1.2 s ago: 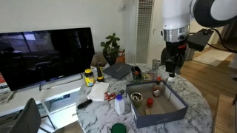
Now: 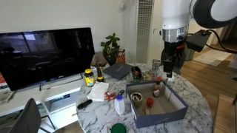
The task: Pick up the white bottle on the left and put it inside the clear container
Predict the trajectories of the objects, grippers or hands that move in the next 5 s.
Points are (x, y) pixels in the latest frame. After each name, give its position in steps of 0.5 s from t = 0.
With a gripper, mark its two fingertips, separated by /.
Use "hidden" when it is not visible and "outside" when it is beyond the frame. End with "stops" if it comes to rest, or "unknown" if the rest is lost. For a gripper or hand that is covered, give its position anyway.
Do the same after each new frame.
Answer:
white bottle with purple cap: (120, 105) (120, 105) (120, 105) (120, 105) (120, 105) (120, 105) (120, 105) (120, 87) (120, 63) (142, 51) (152, 54)
gripper: (176, 67)/(169, 76) (146, 84)/(140, 94) (133, 94)/(127, 106) (125, 92)/(114, 100) (124, 92)/(112, 97) (124, 96)/(112, 102) (125, 98)/(117, 103) (117, 97)/(112, 100) (124, 59)/(119, 61) (147, 46)/(141, 48) (149, 44)/(143, 45)

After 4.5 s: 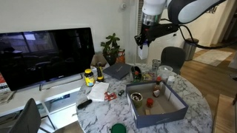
white bottle with purple cap: (143, 51) (153, 54) (162, 57) (156, 61) (153, 62) (151, 65) (153, 67) (154, 68) (155, 68) (155, 73) (154, 77)
gripper: (147, 46)/(141, 48) (150, 43)/(145, 45) (166, 53)/(161, 53) (158, 58)/(153, 57) (157, 58)/(152, 58) (154, 63)/(150, 62) (156, 65)/(151, 65) (156, 68)/(152, 67) (158, 67)/(153, 67) (160, 67)/(155, 66) (164, 66)/(154, 66)

